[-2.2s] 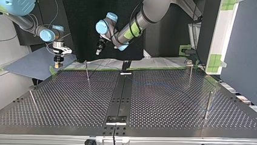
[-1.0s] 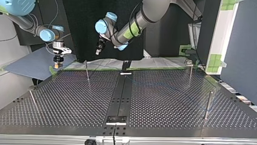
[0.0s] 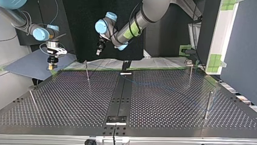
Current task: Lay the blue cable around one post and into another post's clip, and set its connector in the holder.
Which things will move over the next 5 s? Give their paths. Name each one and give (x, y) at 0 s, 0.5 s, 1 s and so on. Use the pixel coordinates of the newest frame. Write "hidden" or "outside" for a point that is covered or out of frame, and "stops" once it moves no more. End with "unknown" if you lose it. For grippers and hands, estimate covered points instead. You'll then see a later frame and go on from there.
grey cable connector: (55, 67) (51, 70) (48, 73) (48, 73) stops
robot's left gripper: (99, 53) (99, 53) (100, 53) (104, 55) (105, 56) (107, 56) (111, 55) (117, 53) (129, 52) (139, 46) (143, 39)
robot's right gripper: (53, 67) (49, 71) (47, 74) (47, 74) (47, 74) stops

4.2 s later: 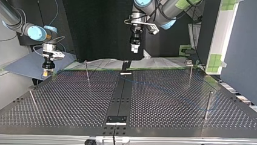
blue cable: (132, 81) (132, 81) (132, 81) (132, 81) (132, 81) (131, 81) (131, 80) (130, 78) (128, 76) (128, 75) (127, 74)
grey cable connector: (50, 74) (50, 74) (50, 74) (51, 74) (51, 74) (50, 74) (47, 75) (42, 76) (38, 76) (37, 77) (35, 78)
robot's left gripper: (134, 51) (141, 43) (144, 36) (146, 29) (141, 32) (141, 33) stops
robot's right gripper: (48, 74) (49, 74) (49, 74) (49, 74) (49, 74) (49, 74) (45, 76) (40, 76) (38, 76) (32, 79) (34, 77)

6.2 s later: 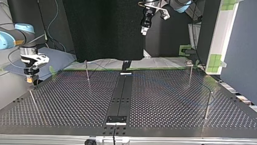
grey cable connector: (35, 79) (34, 81) (33, 82) (33, 83) (34, 84) (35, 84) stops
robot's right gripper: (33, 79) (32, 81) (31, 82) (31, 83) (32, 84) (33, 85) stops

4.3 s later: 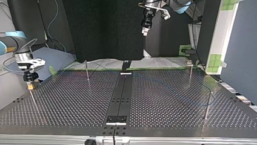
robot's right gripper: (34, 86) (34, 86) (33, 87) (35, 87) (34, 87) (32, 86) (28, 86) (24, 80) (19, 78) (28, 76) (48, 66)

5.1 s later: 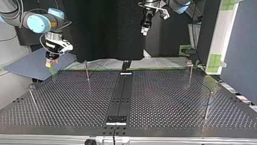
robot's left gripper: (143, 33) (144, 34) (147, 38) (152, 39) (155, 38) (156, 38) (153, 40) stops
robot's right gripper: (52, 63) (66, 61) (86, 57) (100, 49) (110, 44) (101, 49) (104, 47) (108, 47) stops

